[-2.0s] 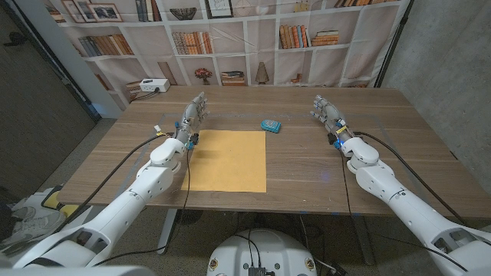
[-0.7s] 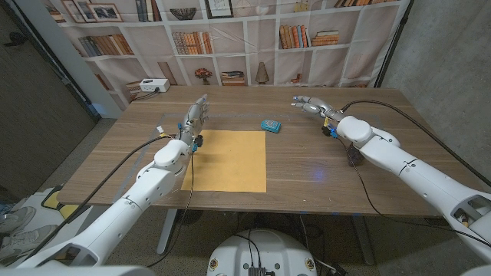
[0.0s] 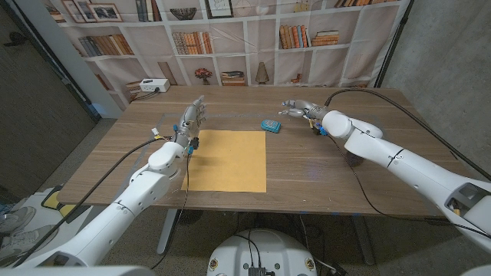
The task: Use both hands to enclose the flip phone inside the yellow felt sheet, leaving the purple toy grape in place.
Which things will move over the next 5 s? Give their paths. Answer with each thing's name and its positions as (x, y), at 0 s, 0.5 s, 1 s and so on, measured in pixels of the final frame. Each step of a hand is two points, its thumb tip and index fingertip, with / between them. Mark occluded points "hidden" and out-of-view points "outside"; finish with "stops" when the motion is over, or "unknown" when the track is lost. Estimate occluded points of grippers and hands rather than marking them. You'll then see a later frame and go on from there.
teal flip phone: (271, 126) (271, 126) (271, 126) (271, 126) (270, 125) (272, 126) (272, 116) (266, 115) (253, 122) (239, 130) (228, 137)
right robot hand: (278, 113)/(282, 103) (272, 117)/(277, 106) (269, 123)/(273, 112) (268, 128)/(271, 117) (272, 130)/(272, 118) (272, 132)/(275, 119) (270, 124)/(276, 111) (264, 125)/(271, 111) (253, 131)/(258, 117) (241, 138)/(244, 124) (230, 145)/(232, 131)

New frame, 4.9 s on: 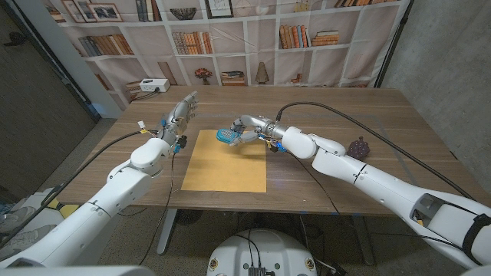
teal flip phone: (228, 136) (227, 140) (227, 144) (226, 148) (229, 139) (232, 130) (235, 120) (241, 123) (236, 130) (226, 140) (223, 145)
left robot hand: (189, 102)/(196, 91) (189, 102)/(196, 91) (189, 102)/(196, 91) (189, 102)/(196, 90) (190, 101)/(197, 90) (192, 101)/(199, 90) (193, 100)/(201, 90) (195, 99)/(203, 89) (196, 99)/(204, 88) stops
right robot hand: (230, 144)/(232, 130) (229, 148)/(231, 134) (229, 152)/(230, 137) (228, 156)/(229, 140) (231, 146)/(231, 132) (235, 136)/(234, 123) (238, 126)/(237, 115) (243, 129)/(245, 117) (239, 136)/(241, 125) (230, 146)/(230, 134) (227, 151)/(227, 139)

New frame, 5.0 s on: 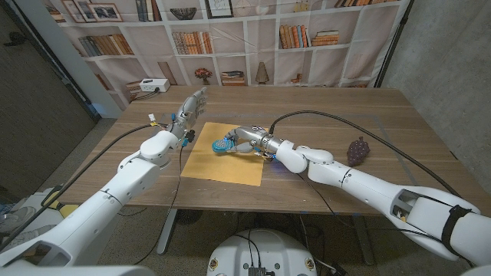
teal flip phone: (223, 145) (227, 143) (228, 146) (226, 144) (228, 142) (230, 141) (230, 141) (230, 141) (231, 141) (232, 140) (238, 140)
yellow felt sheet: (228, 154) (228, 154) (228, 155) (226, 153) (228, 151) (230, 150) (230, 150) (230, 150) (231, 150) (232, 150) (237, 147)
left robot hand: (199, 98)/(206, 87) (199, 98)/(206, 87) (199, 98)/(206, 87) (198, 98)/(206, 87) (198, 101)/(206, 91) (197, 106)/(205, 98) (196, 119)/(193, 115) (195, 128)/(185, 126) (194, 133)/(185, 130) stops
right robot hand: (227, 151)/(227, 139) (230, 149)/(230, 136) (232, 152)/(229, 138) (228, 154)/(226, 135) (234, 138)/(233, 123) (240, 124)/(240, 113) (245, 120)/(246, 109) (250, 120)/(252, 108) (255, 124)/(257, 115) (261, 129)/(263, 121) (267, 129)/(266, 124)

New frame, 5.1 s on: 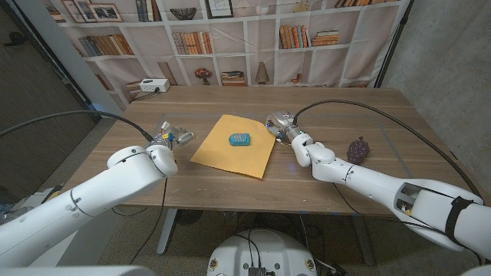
teal flip phone: (239, 140) (246, 140) (248, 140) (249, 139) (251, 138) (246, 141) stops
yellow felt sheet: (238, 146) (245, 147) (246, 146) (247, 144) (248, 143) (242, 146) (240, 146) (239, 146) (239, 146) stops
left robot hand: (195, 136)/(186, 131) (197, 133)/(188, 129) (200, 132)/(191, 127) (203, 130)/(193, 125) (206, 129)/(196, 123) (207, 130)/(197, 123) (198, 131)/(189, 129) (202, 133)/(191, 133) (209, 135)/(197, 135) (215, 138)/(203, 138) (217, 138)/(205, 139)
right robot hand: (268, 129)/(266, 124) (272, 127)/(271, 123) (273, 126)/(271, 122) (274, 125)/(272, 121) (275, 123)/(272, 120) (267, 129)/(265, 126) (265, 130)/(262, 129) (264, 130)/(262, 128) (263, 132)/(260, 131) (261, 135)/(259, 134) (256, 146)/(253, 144)

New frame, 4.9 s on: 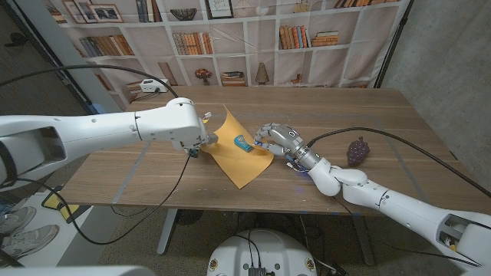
left robot hand: (217, 138)/(205, 139) (218, 139)/(206, 139) (218, 139)/(206, 139) (212, 143)/(202, 139) (208, 147)/(199, 139) (209, 148)/(199, 137) (205, 142)/(195, 129) (202, 136)/(187, 117) (202, 134)/(188, 116) (206, 137)/(194, 124) (208, 138)/(197, 128)
right robot hand: (256, 143)/(254, 142) (254, 154)/(251, 154) (252, 156)/(250, 159) (252, 155)/(249, 159) (251, 154)/(248, 158) (250, 154)/(248, 158) (250, 153)/(248, 157) stops

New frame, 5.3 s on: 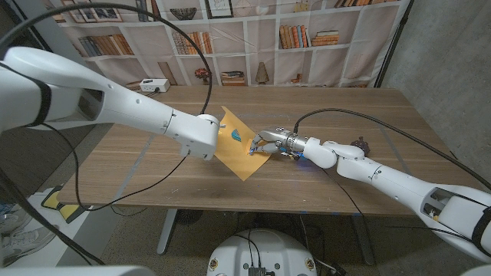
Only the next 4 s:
left robot hand: (209, 138)/(199, 129) (210, 138)/(201, 129) (212, 136)/(202, 125) (214, 134)/(203, 121) (215, 134)/(204, 120) (215, 136)/(205, 123) (216, 137)/(205, 124) (219, 136)/(209, 124) (224, 136)/(216, 126)

